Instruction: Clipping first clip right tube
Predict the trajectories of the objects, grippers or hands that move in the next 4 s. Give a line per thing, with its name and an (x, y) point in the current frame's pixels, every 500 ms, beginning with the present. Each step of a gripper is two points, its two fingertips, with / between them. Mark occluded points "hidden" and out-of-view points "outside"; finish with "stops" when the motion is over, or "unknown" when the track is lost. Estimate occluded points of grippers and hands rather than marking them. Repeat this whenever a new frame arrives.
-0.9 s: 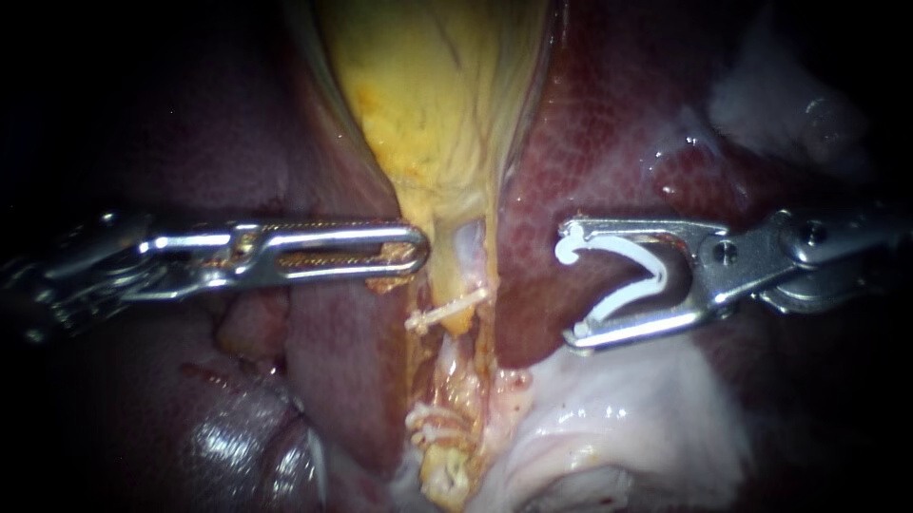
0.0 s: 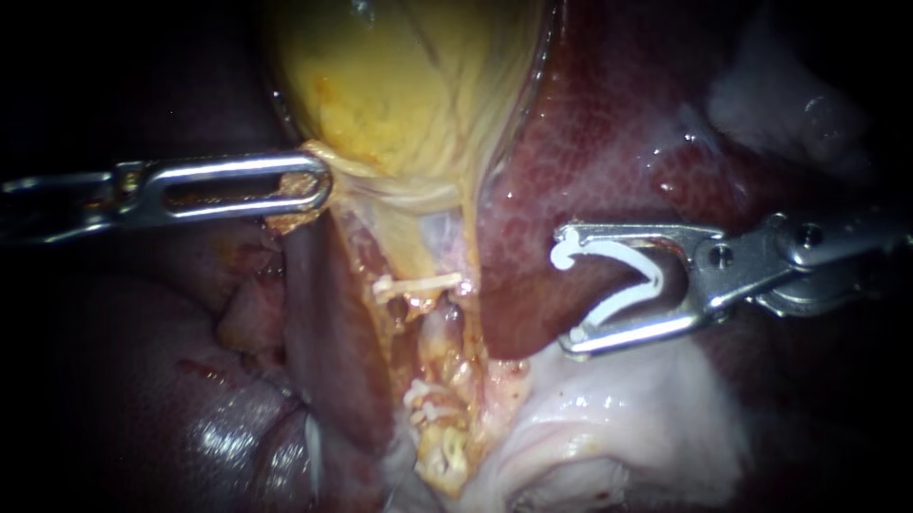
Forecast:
white surgical clip: (608, 284) (574, 298) (540, 313) (507, 317) (475, 345) (460, 389) (464, 410) (459, 409) (445, 403)
left gripper: (330, 178)/(327, 187) (321, 180)/(318, 189) (313, 182)/(310, 191) (309, 186)/(306, 195) (307, 186)/(304, 195) (305, 183)/(302, 191) (299, 174)/(296, 183) stops
right gripper: (555, 232)/(561, 349) (526, 253)/(530, 359) (497, 274)/(500, 368) (466, 281)/(469, 368) (436, 309)/(442, 396) (425, 358)/(433, 441) (429, 384)/(437, 460) (424, 392)/(431, 451) (411, 397)/(418, 430)

